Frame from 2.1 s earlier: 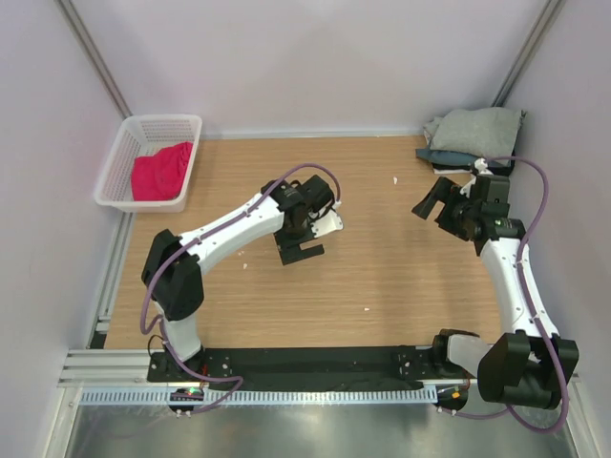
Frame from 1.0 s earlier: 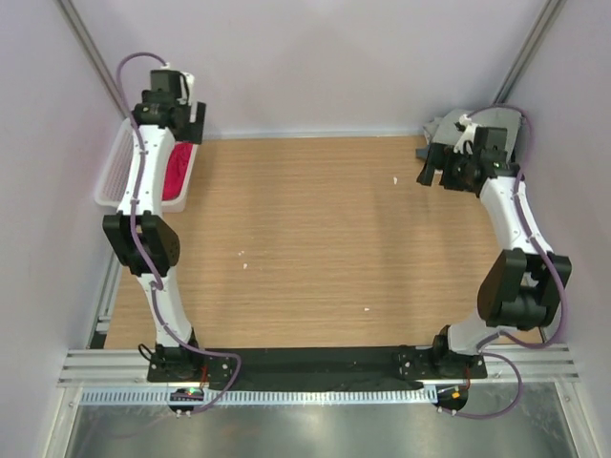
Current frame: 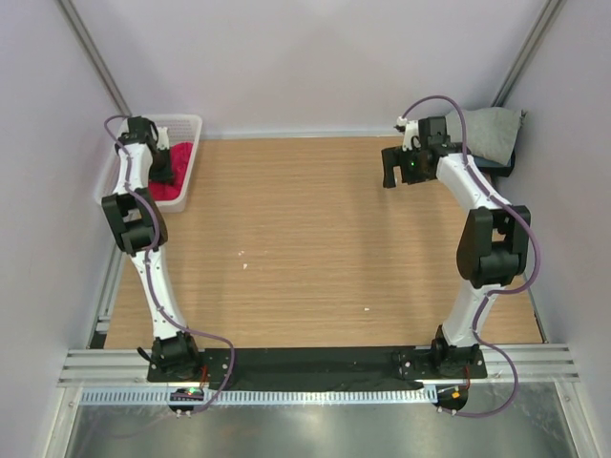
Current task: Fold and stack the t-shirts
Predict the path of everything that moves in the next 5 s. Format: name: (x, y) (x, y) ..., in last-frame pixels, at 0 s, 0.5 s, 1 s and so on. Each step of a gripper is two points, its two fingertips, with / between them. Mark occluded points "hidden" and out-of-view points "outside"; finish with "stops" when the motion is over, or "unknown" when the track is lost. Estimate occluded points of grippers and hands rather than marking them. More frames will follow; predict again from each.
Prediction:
red t-shirt: (160, 174) (245, 194) (330, 215) (360, 226) (360, 226) (360, 226) (362, 220) (373, 187) (359, 236) (349, 270) (349, 270)
robot's left gripper: (171, 184)/(173, 184) (172, 122)/(172, 122) (198, 84)/(234, 96) (227, 206)/(250, 206) (231, 202)/(254, 201) (235, 190)/(258, 190) (239, 191)/(262, 191) (233, 182)/(257, 184) (236, 182)/(260, 184) (251, 224)/(270, 224) (272, 242)/(286, 241)
robot's right gripper: (384, 185)/(412, 180) (385, 182)/(413, 176) (386, 179)/(414, 173) (375, 208)/(398, 197) (365, 212)/(386, 203) (367, 215)/(388, 205) (382, 209)/(382, 209) (368, 120)/(368, 120) (408, 174)/(427, 157) (369, 202)/(385, 186) (341, 184)/(356, 170)

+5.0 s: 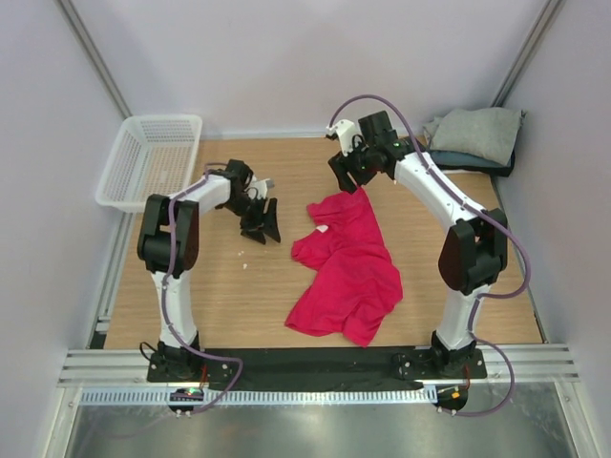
red t-shirt: (349, 270) (349, 270) (339, 238) (328, 206) (346, 214) (386, 254) (404, 272) (402, 268) (392, 247) (373, 208) (360, 185)
robot's left gripper: (267, 242)/(280, 240) (297, 251)/(306, 250) (298, 193)/(298, 193) (319, 120)/(319, 120) (374, 189)/(381, 209) (285, 217)/(303, 230) (289, 205)/(308, 217) (290, 203)/(308, 213) (281, 198)/(299, 205) (316, 198)/(332, 206) (311, 205)/(327, 212)
robot's right gripper: (342, 187)/(356, 174) (343, 179)/(358, 164) (350, 169)/(366, 153) (384, 151)/(407, 136) (414, 156)/(439, 145) (401, 252)/(410, 235) (401, 263)/(407, 248) (397, 248)/(397, 247) (387, 160)/(387, 160) (395, 114)/(395, 114) (397, 123)/(397, 123)

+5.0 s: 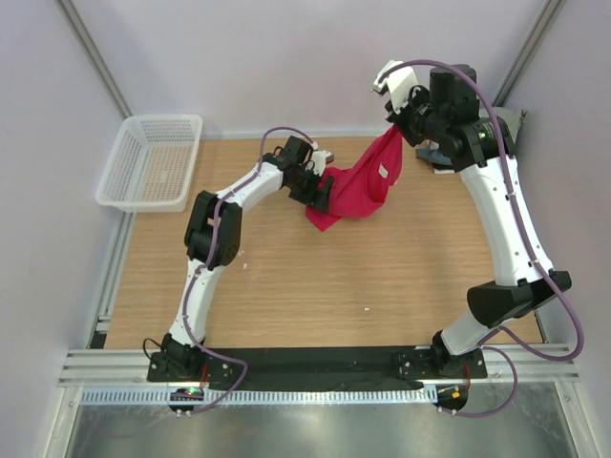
red t-shirt: (360, 185) (359, 185) (357, 184) (355, 179) (352, 175) (348, 195) (343, 224) stops
robot's left gripper: (311, 205)/(327, 212) (309, 203)/(323, 211) (300, 202)/(314, 209) (308, 206)/(321, 213) (307, 202)/(307, 202) (322, 113)/(322, 114) (331, 180)/(342, 193) (273, 193)/(291, 205) (217, 185)/(238, 190) (216, 192)/(238, 197) (216, 192)/(237, 197)
robot's right gripper: (397, 122)/(397, 122) (399, 125)/(399, 125) (403, 125)/(403, 125) (404, 124)/(404, 124) (411, 121)/(411, 121) (404, 159)/(404, 159) (407, 179)/(429, 164) (366, 210)/(375, 199) (314, 223)/(319, 210) (307, 229)/(312, 218) (307, 226)/(309, 221)

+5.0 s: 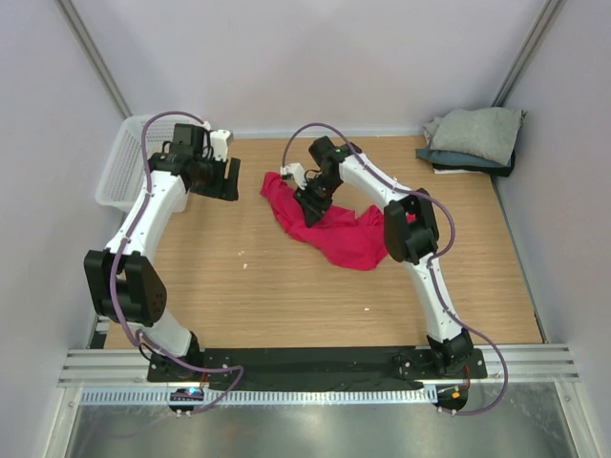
red t-shirt: (343, 226) (341, 223) (342, 214) (373, 184) (386, 172) (387, 181) (392, 189) (392, 182) (363, 142) (366, 202) (342, 221)
robot's left gripper: (216, 192)/(237, 197) (230, 181)/(250, 183) (261, 191)/(274, 193) (285, 206)/(298, 208) (298, 204)/(310, 208) (323, 183)/(335, 186) (352, 186)/(362, 188) (358, 191)/(358, 191) (277, 83)/(277, 83) (279, 189)/(279, 189) (275, 195)/(275, 195)
robot's right gripper: (307, 226)/(309, 221) (318, 200)/(318, 200) (358, 169)/(358, 169) (396, 109)/(396, 109) (394, 97)/(394, 97) (399, 113)/(399, 113) (422, 131)/(422, 131) (438, 133)/(438, 133) (463, 114)/(463, 114) (443, 141)/(443, 141) (409, 150)/(409, 150)

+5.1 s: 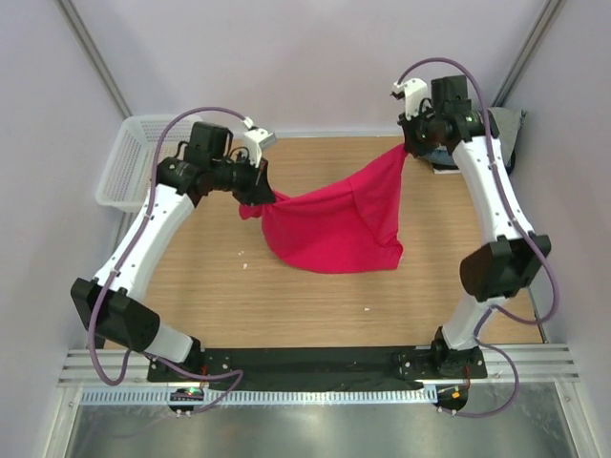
red t-shirt: (339, 223) (328, 233) (316, 242) (313, 245) stops
robot's left gripper: (275, 199)/(275, 199) (273, 219)/(273, 219) (269, 227)/(269, 227) (245, 238)/(245, 238) (239, 250)/(239, 250) (238, 252)/(238, 252) stops
robot's right gripper: (407, 149)/(407, 149) (370, 166)/(389, 153) (321, 196)/(330, 184) (295, 199)/(302, 188) (279, 215)/(284, 203) (272, 223)/(275, 210) (277, 222)/(279, 209) (277, 220)/(279, 208) (276, 218)/(278, 207) (279, 221)/(281, 210) (282, 214)/(282, 214)

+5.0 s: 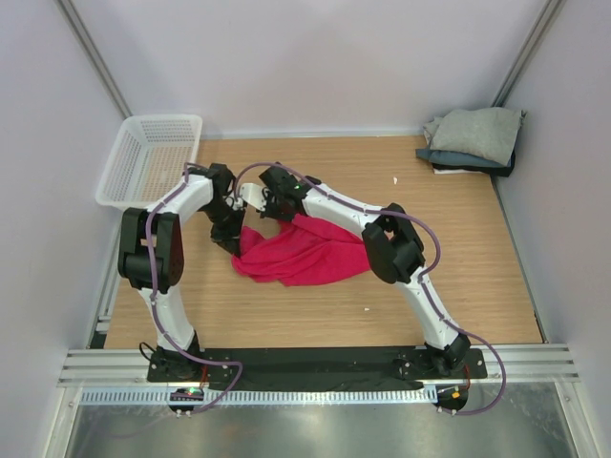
red t-shirt: (313, 247) (314, 242) (316, 241) (318, 241) (318, 241) (319, 237) (339, 185) (338, 185) (326, 210) (324, 215) (324, 216)
robot's left gripper: (239, 256)/(239, 256) (237, 241)/(237, 241) (227, 222)/(242, 223) (232, 216)/(242, 215) (234, 220)/(244, 218) (242, 221)/(242, 221) (225, 139)/(225, 139) (223, 170)/(223, 170) (217, 193)/(234, 194) (234, 210)/(245, 209) (272, 195)/(279, 196)
robot's right gripper: (282, 214)/(282, 214) (332, 173)/(332, 173) (383, 155)/(383, 155) (386, 165)/(386, 165) (387, 165)/(387, 165) (387, 165)/(387, 165) (425, 109)/(425, 109) (447, 131)/(447, 131) (434, 161)/(434, 161) (426, 169)/(426, 169) (426, 172)/(426, 172)

